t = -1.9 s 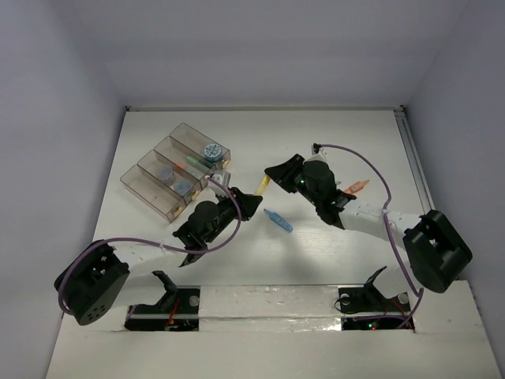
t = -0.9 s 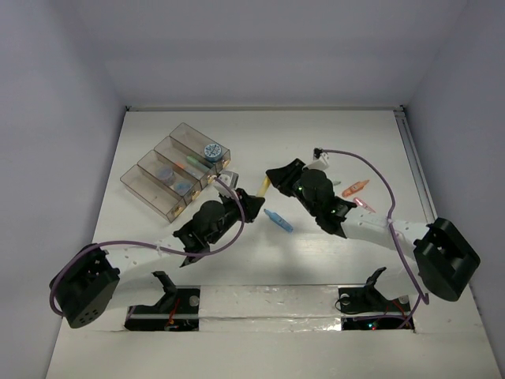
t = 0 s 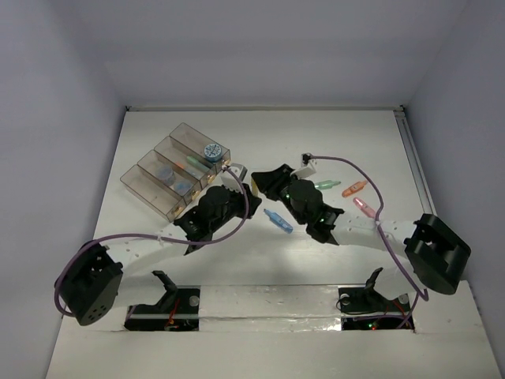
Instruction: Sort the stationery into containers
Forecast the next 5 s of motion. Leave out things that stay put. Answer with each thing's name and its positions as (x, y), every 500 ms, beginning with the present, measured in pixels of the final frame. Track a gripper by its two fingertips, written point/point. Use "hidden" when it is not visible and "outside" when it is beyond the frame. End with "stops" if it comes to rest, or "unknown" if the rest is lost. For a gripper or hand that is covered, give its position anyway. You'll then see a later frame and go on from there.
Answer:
yellow highlighter: (255, 188) (231, 150) (209, 138) hidden hidden hidden hidden (191, 167) stops
translucent blue pen: (278, 220) hidden (278, 220) (278, 220) (278, 220) (278, 220) (278, 220) (278, 220) (276, 217) (272, 205) (268, 193)
robot's left gripper: (256, 195)/(260, 196) (242, 156)/(246, 157) (222, 147)/(226, 146) (194, 154)/(197, 151) (188, 166)/(191, 164) (184, 168)/(195, 157) (217, 148)/(231, 142) (232, 180)/(245, 178) (233, 182)/(246, 182) (236, 183)/(248, 183) (241, 184)/(253, 184)
robot's right gripper: (251, 177)/(255, 179) (238, 216)/(238, 216) (261, 208)/(267, 209) (283, 215)/(295, 216) (288, 216)/(299, 217) (289, 217)/(300, 218) (292, 219)/(298, 219) (282, 231)/(299, 226) (280, 228)/(286, 226) (281, 224)/(286, 222) (271, 202)/(276, 201)

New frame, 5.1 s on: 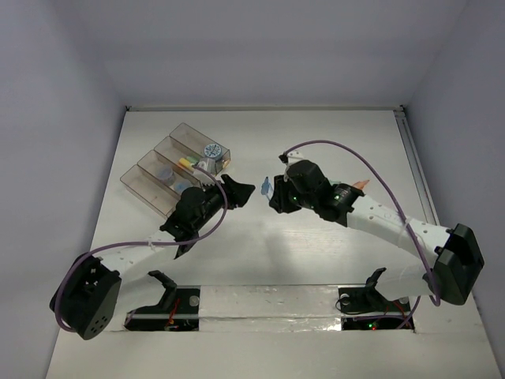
translucent blue pen: (267, 190) (273, 176) (262, 181) (258, 184) (256, 187) (256, 191) (258, 197) (259, 203) stops
robot's left gripper: (242, 186)/(253, 186) (248, 187)/(256, 189) (247, 182)/(258, 189) (251, 185)/(257, 189) (254, 189)/(256, 191) (253, 202)/(255, 205) (257, 213)/(259, 215) stops
robot's right gripper: (271, 202)/(276, 200) (273, 190)/(278, 190) (261, 195)/(265, 195) (261, 202)/(264, 203) (261, 201)/(264, 202) (269, 192)/(273, 193) (268, 181)/(272, 182) (264, 182)/(267, 183) (263, 184)/(266, 185) stops

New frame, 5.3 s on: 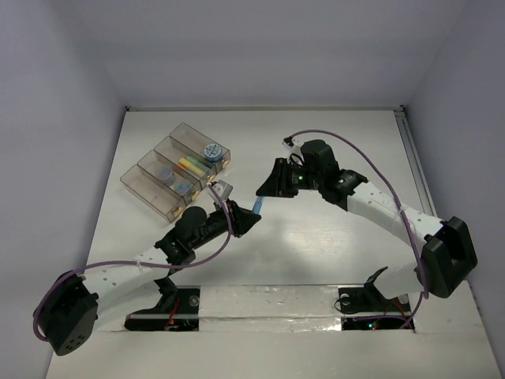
translucent blue pen: (258, 205) (256, 204) (251, 202) (243, 194) (227, 160) hidden hidden hidden hidden hidden hidden
robot's left gripper: (257, 212)/(259, 214) (256, 210)/(259, 212) (251, 206)/(255, 207) (247, 208)/(250, 210) (234, 171)/(238, 171) (171, 165)/(174, 162) (154, 190)/(157, 186) (153, 196)/(160, 186) (161, 181)/(170, 168) (236, 184)/(245, 182) (254, 193)/(262, 195)
robot's right gripper: (257, 194)/(260, 195) (254, 192)/(258, 193) (248, 191)/(252, 191) (245, 194)/(249, 194) (265, 195)/(283, 195) (292, 214)/(309, 213) (290, 223)/(307, 220) (288, 224)/(305, 221) (305, 217)/(306, 217) (316, 198)/(323, 199) (302, 187)/(315, 184)

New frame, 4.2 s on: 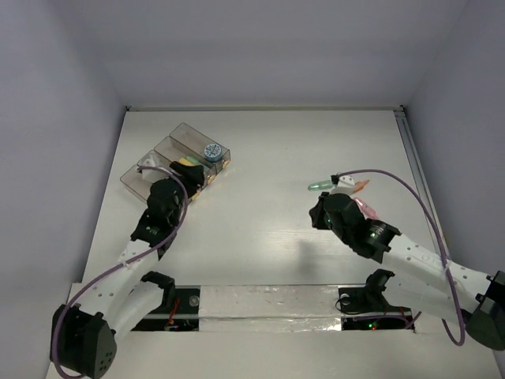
translucent green pen: (324, 186) (324, 186) (324, 186) (324, 186) (325, 185) (320, 185) (319, 184) (318, 185) (314, 183) (298, 190) (288, 185)
robot's left gripper: (191, 174)/(201, 167) (251, 192)/(260, 192) (251, 192)/(259, 195) (250, 193)/(257, 195) (249, 193)/(256, 195) (249, 193)/(256, 195) (249, 193)/(256, 195) (249, 194)/(256, 195) (250, 194)/(256, 196) (253, 193)/(259, 195) (262, 194)/(273, 201)
robot's right gripper: (311, 209)/(311, 209) (313, 196)/(326, 199) (306, 185)/(319, 178) (316, 193)/(328, 182) (316, 190)/(327, 177) (310, 182)/(314, 178) (304, 181)/(311, 175) (305, 177)/(309, 174) (300, 171)/(304, 168) (287, 170)/(291, 168) (284, 157)/(287, 156)

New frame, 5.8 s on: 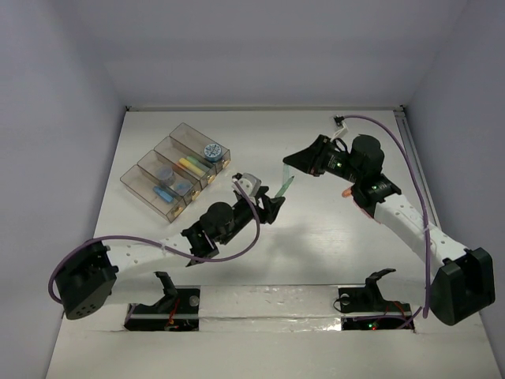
translucent green pen: (285, 185) (284, 187) (282, 188) (282, 190) (281, 187) (279, 182) (280, 181) (279, 182) (274, 184) (271, 183) (269, 185)
robot's left gripper: (269, 187)/(284, 197) (274, 190)/(279, 193) (271, 191)/(286, 200) (272, 190)/(286, 200) (279, 196)/(283, 199) (276, 191)/(280, 193) (276, 189)/(281, 191) (277, 190)/(281, 191) (273, 187)/(277, 188) (269, 186)/(274, 187) (266, 186)/(270, 188)
robot's right gripper: (283, 159)/(286, 160) (282, 161)/(284, 162) (281, 161)/(283, 162) (275, 167)/(277, 168) (275, 168)/(277, 168) (283, 161)/(285, 162) (284, 162)/(287, 162) (281, 162)/(284, 162) (272, 171)/(275, 171) (270, 172)/(273, 172) (269, 175)/(272, 175)

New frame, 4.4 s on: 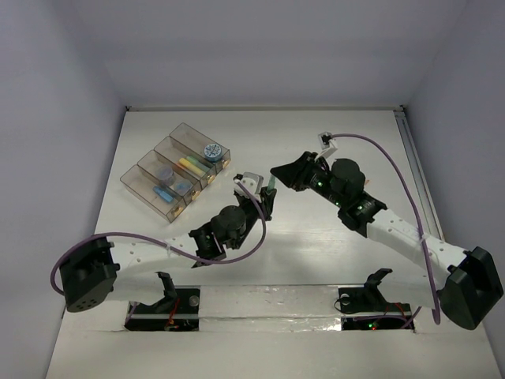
translucent green pen: (271, 183) (269, 185) (259, 173) (248, 158) hidden hidden hidden hidden hidden (159, 208) (159, 208)
robot's left gripper: (270, 186)/(274, 187) (267, 186)/(271, 188) (263, 187)/(267, 189) (247, 164)/(251, 164) (212, 164)/(216, 163) (155, 186)/(158, 183) (156, 196)/(163, 186) (169, 175)/(184, 162) (253, 194)/(261, 195) (267, 202)/(274, 205) (269, 204)/(276, 207)
robot's right gripper: (271, 171)/(274, 171) (269, 175)/(272, 175) (266, 178)/(269, 178) (260, 193)/(275, 193) (290, 194)/(309, 194) (298, 211)/(318, 210) (296, 218)/(317, 215) (310, 209)/(312, 209) (342, 188)/(357, 194) (346, 180)/(362, 188) (340, 187)/(353, 192)

